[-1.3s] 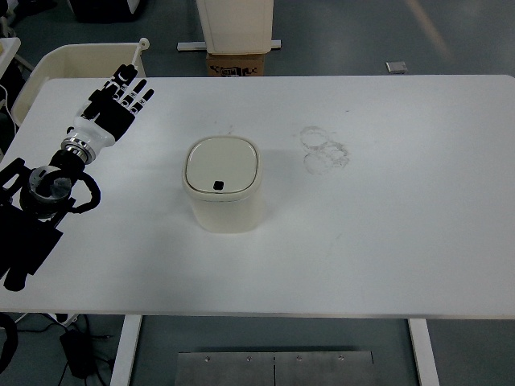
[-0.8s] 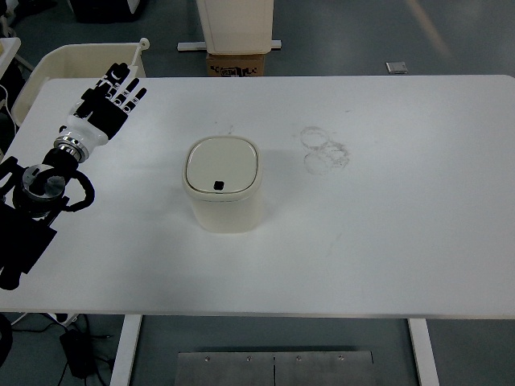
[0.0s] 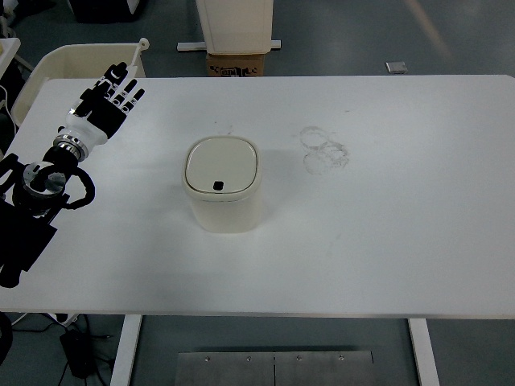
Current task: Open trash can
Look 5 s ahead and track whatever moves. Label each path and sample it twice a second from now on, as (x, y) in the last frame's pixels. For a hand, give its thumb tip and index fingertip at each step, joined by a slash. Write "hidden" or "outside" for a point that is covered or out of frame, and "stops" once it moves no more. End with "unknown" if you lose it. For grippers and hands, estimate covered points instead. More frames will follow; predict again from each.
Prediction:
black and white robot hand: (105, 85)/(114, 66) (103, 67)/(108, 40) (100, 49)/(103, 14) (150, 68)/(158, 17) (190, 121)/(209, 59) (183, 182)/(225, 119) (170, 232)/(226, 175) (175, 227)/(228, 171) (184, 228)/(235, 173) (187, 233)/(239, 177) (192, 229)/(244, 173)

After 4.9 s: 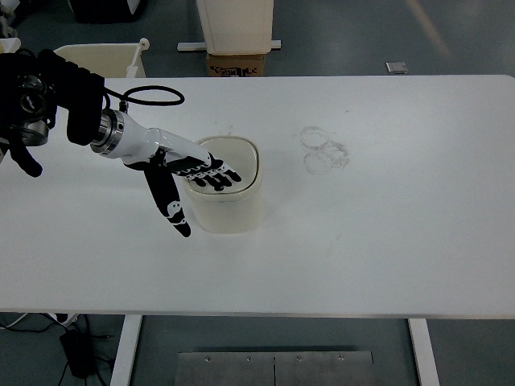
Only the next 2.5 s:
cream trash can lid: (222, 166) (221, 124) stops
black and white robot hand: (188, 236)/(241, 180) (211, 192)/(266, 130) (215, 40)/(235, 1) outside outside (89, 55)/(91, 33)

